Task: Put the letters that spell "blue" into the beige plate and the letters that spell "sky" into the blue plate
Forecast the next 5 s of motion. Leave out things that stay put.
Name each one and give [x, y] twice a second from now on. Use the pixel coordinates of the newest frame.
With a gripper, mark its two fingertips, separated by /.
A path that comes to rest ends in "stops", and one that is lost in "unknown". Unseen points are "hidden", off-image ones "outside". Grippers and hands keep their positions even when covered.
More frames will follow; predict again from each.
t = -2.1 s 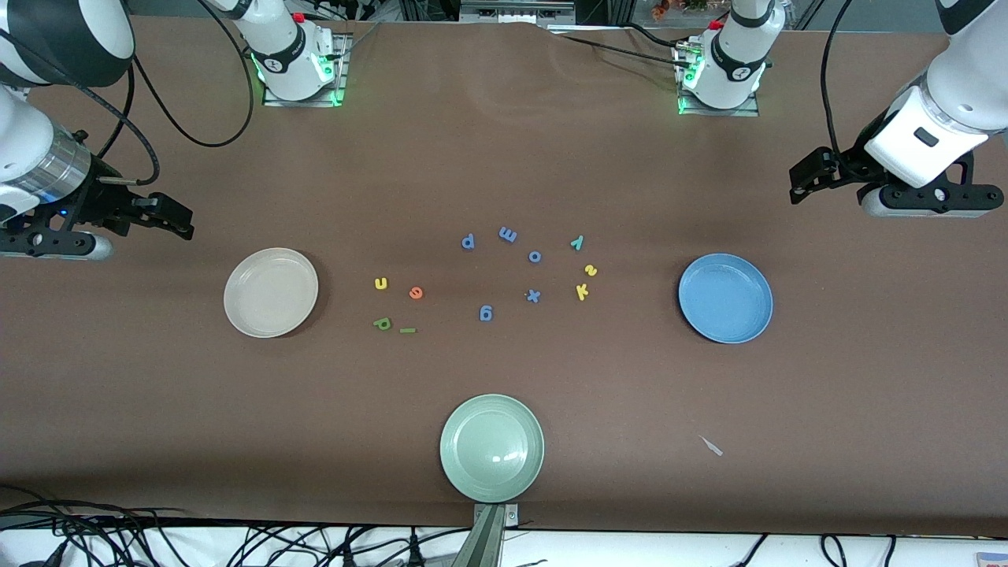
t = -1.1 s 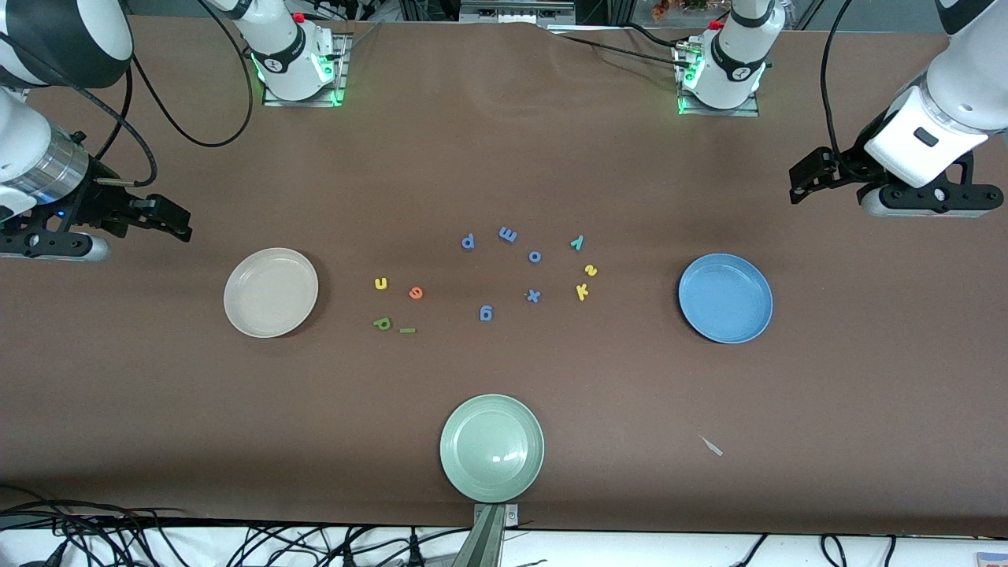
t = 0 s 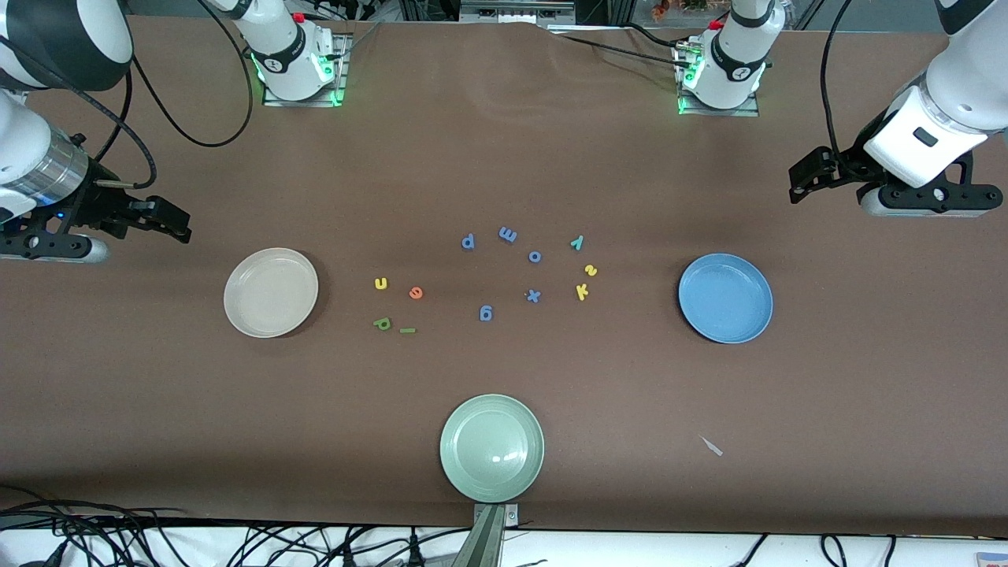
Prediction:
robot's left gripper: [793, 197]/[855, 198] [793, 196]/[855, 197] [795, 197]/[857, 198] [750, 228]/[805, 231] [642, 276]/[690, 271] [582, 289]/[623, 280] [565, 286]/[604, 278] [566, 290]/[593, 285] [572, 290]/[586, 287] [601, 285]/[612, 283] [688, 287]/[699, 288]
robot's right gripper: [128, 234]/[186, 238] [128, 234]/[186, 238] [128, 234]/[186, 238] [126, 236]/[184, 240] [126, 236]/[184, 240] [131, 239]/[189, 243] [167, 270]/[221, 272] [258, 280]/[311, 278] [328, 293]/[374, 292] [355, 286]/[396, 281] [359, 278]/[396, 273]

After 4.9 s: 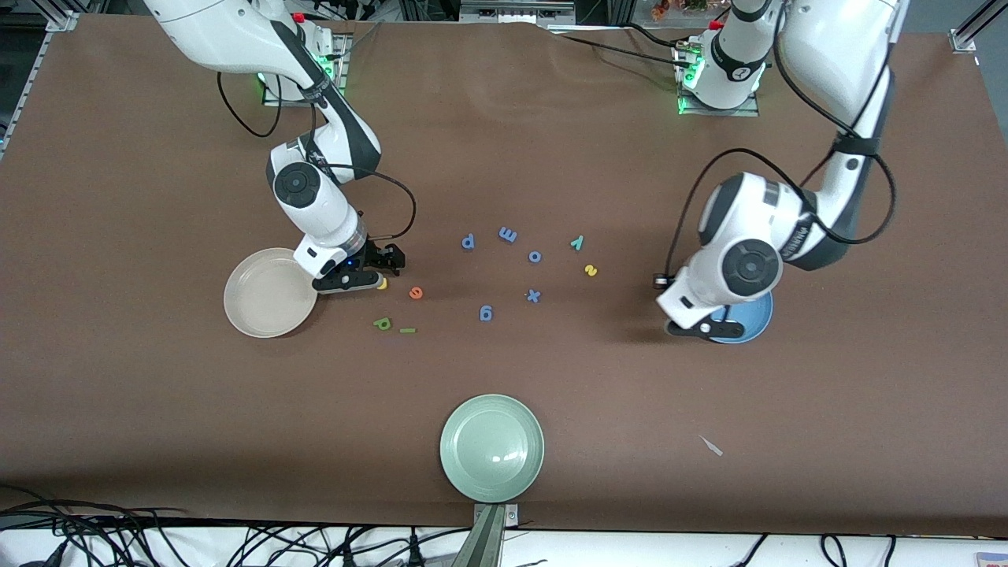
yellow letter u: [381, 283] hidden hidden hidden hidden [255, 307] stops
green letter b: [383, 323] [383, 323] [383, 323] [383, 323] [383, 323] [383, 323] hidden hidden hidden [381, 337] [376, 345]
yellow letter s: [591, 269] [591, 269] [591, 269] [591, 269] hidden hidden hidden hidden hidden hidden [712, 312]
robot's left gripper: [671, 285]/[683, 285] [707, 287]/[718, 288] [672, 287]/[709, 294] [619, 269]/[664, 271] [572, 270]/[611, 259] [581, 273]/[604, 265] [585, 272]/[596, 268] [591, 271]/[600, 267] [653, 284]/[664, 283] [712, 297]/[723, 299] [666, 281]/[704, 289]
robot's right gripper: [358, 277]/[396, 273] [367, 281]/[395, 276] [377, 284]/[388, 282] [356, 289]/[367, 286] [264, 300]/[276, 295] [234, 299]/[264, 289] [327, 302]/[360, 295] [363, 313]/[395, 309] [371, 319]/[400, 315] [375, 323]/[390, 320] [355, 326]/[369, 323]

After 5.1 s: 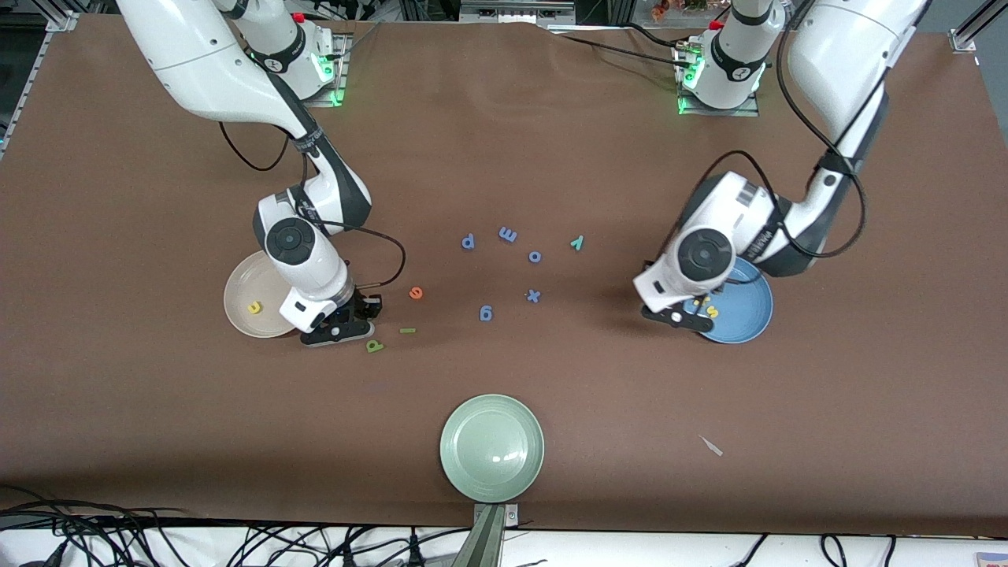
green letter b: [375, 346] [375, 346] [376, 346] [376, 346] [376, 346] [376, 346] hidden hidden hidden hidden [269, 293]
teal letter y: [576, 243] hidden hidden hidden hidden hidden hidden hidden hidden hidden [701, 310]
robot's left gripper: [656, 276]/[696, 285] [588, 241]/[630, 250] [568, 239]/[607, 250] [563, 239]/[600, 251] [568, 240]/[594, 248] [575, 244]/[586, 247] [612, 263]/[623, 267] [688, 291]/[698, 298] [707, 293]/[731, 310] [711, 282]/[755, 313] [746, 280]/[800, 312]
robot's right gripper: [352, 324]/[366, 322] [343, 326]/[369, 322] [361, 350]/[389, 346] [368, 349]/[397, 345] [362, 353]/[391, 347] [364, 353]/[389, 348] [369, 353]/[385, 349] [304, 338]/[320, 332] [256, 300]/[282, 291] [346, 319]/[378, 314] [395, 331]/[425, 329]

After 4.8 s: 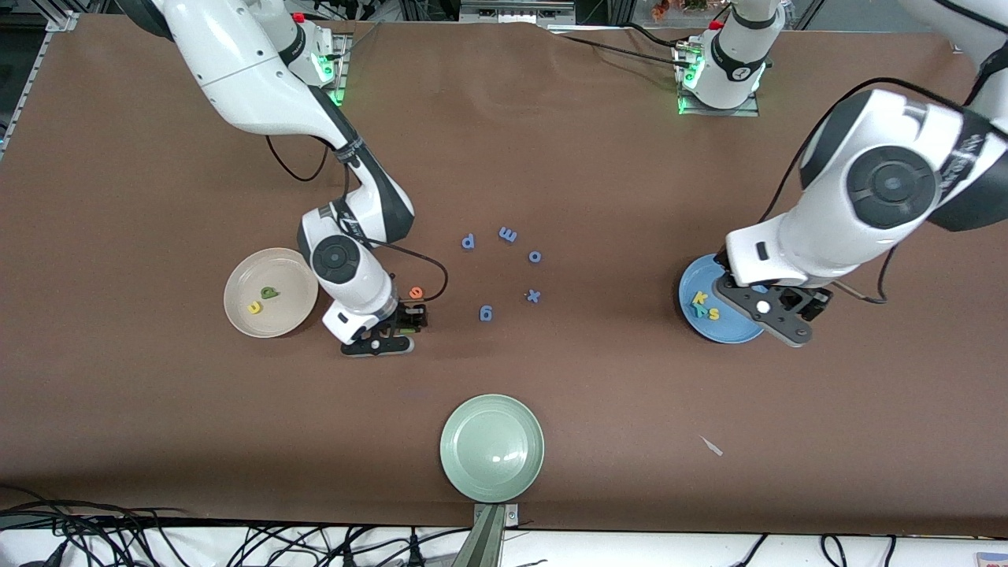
green letter l: [408, 331] hidden hidden hidden hidden hidden [247, 283] [247, 283] [247, 283] hidden hidden
orange letter e: [416, 293] [416, 293] [416, 293] [416, 293] [416, 293] [416, 293] [416, 293] hidden hidden hidden [282, 273]
robot's left gripper: [728, 275]/[779, 307] [787, 263]/[848, 289] [791, 217]/[853, 231] [802, 200]/[866, 211] stops
robot's right gripper: [387, 330]/[417, 328] [397, 334]/[424, 332] [402, 334]/[419, 333] [321, 331]/[337, 326] [234, 295]/[255, 287] [323, 287]/[353, 282] [404, 292]/[431, 292] [412, 295]/[429, 295] [391, 291]/[404, 290] [277, 275]/[291, 270] [240, 264]/[280, 249]

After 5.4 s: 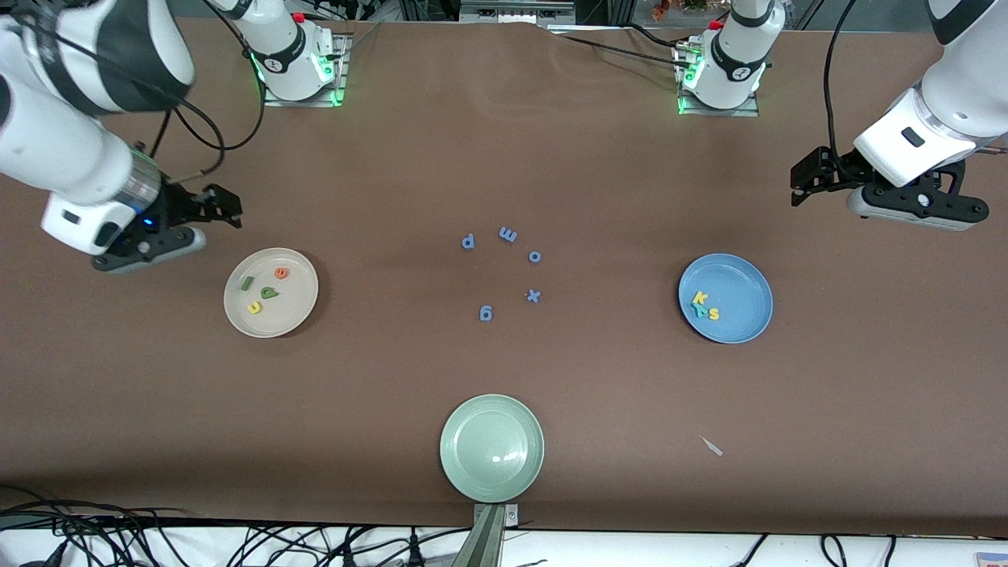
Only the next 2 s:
robot's right gripper: [180, 239]/[234, 223] [163, 226]/[221, 212] [143, 222]/[204, 209] stops

